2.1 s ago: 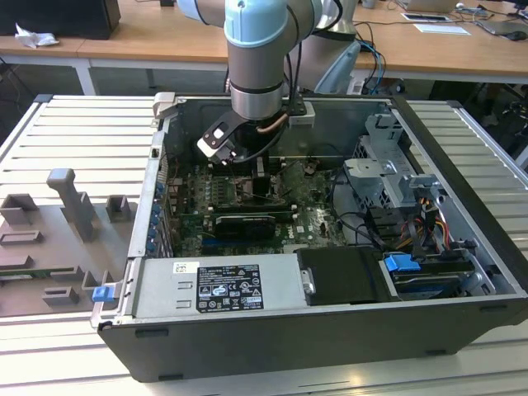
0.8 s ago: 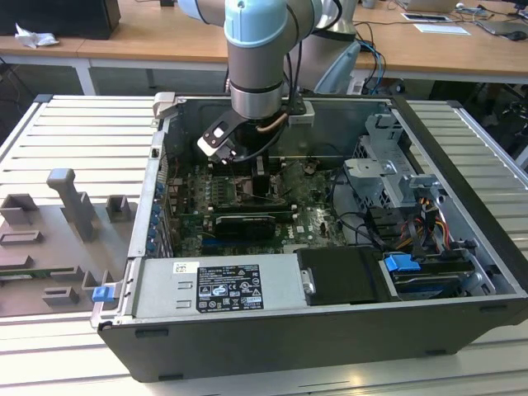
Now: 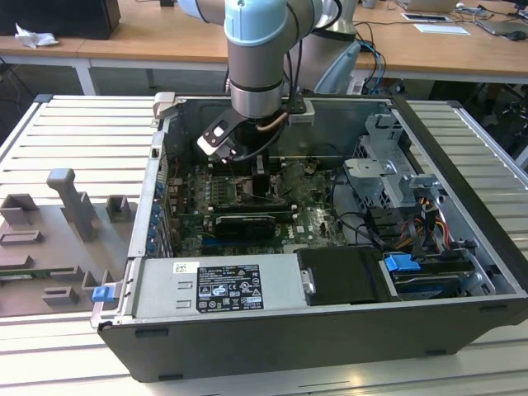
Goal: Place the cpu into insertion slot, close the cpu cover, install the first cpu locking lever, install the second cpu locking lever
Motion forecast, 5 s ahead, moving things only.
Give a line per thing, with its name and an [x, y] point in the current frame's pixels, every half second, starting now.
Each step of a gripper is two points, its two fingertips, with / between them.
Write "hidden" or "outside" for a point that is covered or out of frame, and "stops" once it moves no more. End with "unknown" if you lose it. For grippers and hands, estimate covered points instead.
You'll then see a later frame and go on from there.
gripper: [263, 212]/[259, 191] [263, 209]/[259, 189] [263, 205]/[260, 193] [262, 201]/[261, 198] [262, 199]/[261, 199] [262, 198]/[262, 198] [262, 194]/[262, 194] [262, 193]/[262, 192] [266, 191]/[266, 191] [266, 183]/[266, 183] [267, 173]/[267, 173]

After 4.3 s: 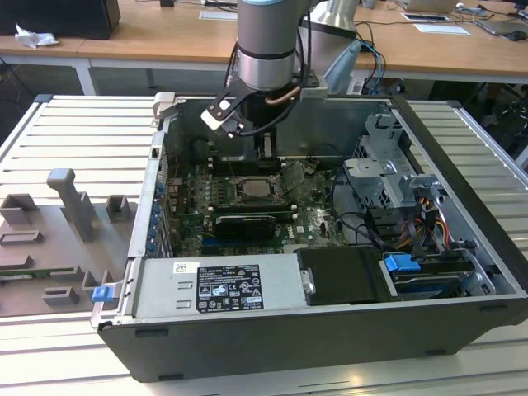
gripper: [266, 186]/[266, 186] [267, 177]/[267, 177] [267, 173]/[267, 173] [274, 173]/[274, 173] [277, 172]/[277, 172] [281, 170]/[281, 170] [294, 171]/[294, 171] [298, 174]/[298, 174] [300, 174]/[300, 174] [303, 175]/[302, 175] [307, 175]/[307, 175]

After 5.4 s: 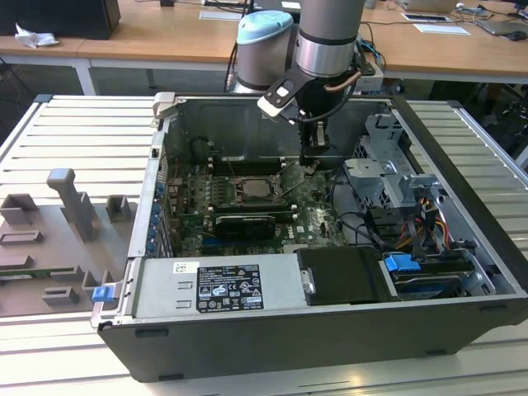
metal CPU socket cover: [290, 177] [290, 177] [290, 177] [290, 177] [288, 176] [286, 175] [283, 174] [278, 173] [272, 177] [264, 183] [257, 188]
gripper: [311, 175]/[311, 175] [314, 177]/[314, 177] [317, 179]/[317, 178] [317, 182]/[317, 181] [311, 182]/[311, 182] [307, 182]/[307, 182] [302, 183]/[302, 182] [295, 183]/[295, 183] [287, 183]/[287, 183] [279, 184]/[279, 184] [275, 186]/[275, 186]

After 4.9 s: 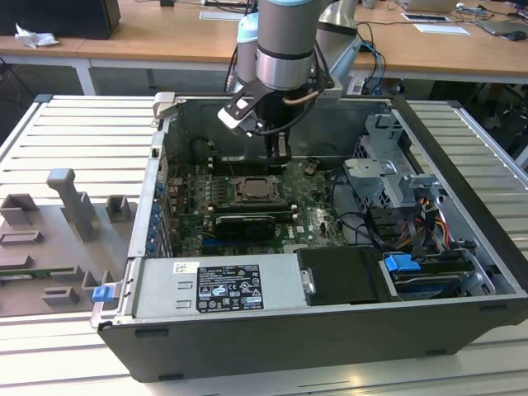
gripper: [276, 185]/[276, 185] [272, 187]/[272, 187] [266, 189]/[266, 189] [262, 192]/[262, 192] [262, 193]/[262, 192] [261, 193]/[261, 193] [260, 193]/[260, 192] [260, 192]/[260, 191] [260, 190]/[260, 190] [261, 182]/[261, 182] [261, 173]/[261, 173]

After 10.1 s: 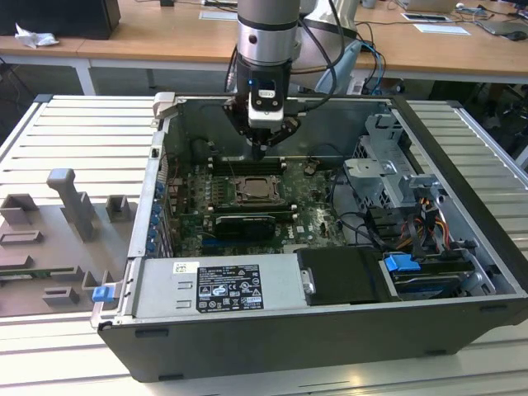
gripper: [260, 171]/[260, 171] [260, 171]/[260, 171] [260, 171]/[260, 171] [260, 171]/[259, 171] [259, 171]/[259, 171] [259, 172]/[259, 172] [259, 172]/[259, 172] [259, 172]/[259, 172] [257, 172]/[256, 172] [249, 173]/[248, 173] [245, 174]/[245, 174]

